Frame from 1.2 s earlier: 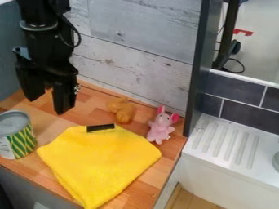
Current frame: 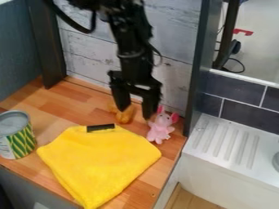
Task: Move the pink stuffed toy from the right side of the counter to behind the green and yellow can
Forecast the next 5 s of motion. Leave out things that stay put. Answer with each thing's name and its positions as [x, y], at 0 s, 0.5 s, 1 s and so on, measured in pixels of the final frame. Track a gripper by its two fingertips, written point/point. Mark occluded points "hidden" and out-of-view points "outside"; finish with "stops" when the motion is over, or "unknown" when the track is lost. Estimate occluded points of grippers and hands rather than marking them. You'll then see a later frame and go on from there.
pink stuffed toy: [162, 127] [162, 127] [162, 127] [165, 126] [154, 119] [120, 84] [65, 73] [35, 98] [18, 113] stops
black robot gripper: [124, 109]/[147, 118] [138, 120]/[160, 130] [148, 123]/[165, 131] [156, 126]/[165, 130] [146, 119]/[153, 121] [112, 85]/[119, 86] [54, 74]/[63, 75] [23, 97]/[32, 98] [4, 107]/[16, 109] [1, 97]/[20, 103] [20, 85]/[41, 92]

